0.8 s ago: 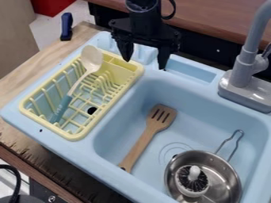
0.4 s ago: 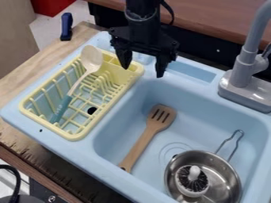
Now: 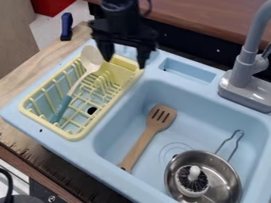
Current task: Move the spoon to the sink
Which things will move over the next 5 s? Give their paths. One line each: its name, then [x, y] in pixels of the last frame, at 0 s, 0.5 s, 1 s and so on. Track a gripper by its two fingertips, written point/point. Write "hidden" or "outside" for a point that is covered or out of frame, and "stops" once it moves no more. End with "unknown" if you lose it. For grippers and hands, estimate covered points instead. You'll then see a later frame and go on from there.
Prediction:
white spoon with teal handle: [76, 85] [76, 85] [76, 85] [76, 85] [76, 85] [76, 85] [76, 85] [82, 88] [80, 84] [82, 69] [99, 51]
black robot gripper: [108, 61]/[141, 69] [67, 63]/[99, 69] [60, 76]/[91, 82] [64, 83]/[94, 90] [66, 86]/[95, 93] [64, 89]/[94, 98] [64, 94]/[93, 102] [72, 95]/[87, 101] [72, 89]/[82, 93] [75, 75]/[85, 78] [92, 57]/[102, 60]

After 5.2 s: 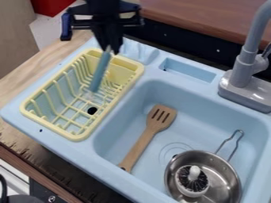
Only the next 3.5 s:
white spoon with teal handle: [112, 45] [142, 58] [160, 74] [162, 87] [163, 99] [163, 112] [159, 124] [155, 135]
black robot gripper: [105, 51]/[116, 54] [135, 64]/[145, 67] [153, 81]/[163, 83] [150, 84]/[169, 85] [148, 87]/[176, 88] [143, 87]/[178, 89] [130, 78]/[165, 80] [117, 68]/[153, 71]

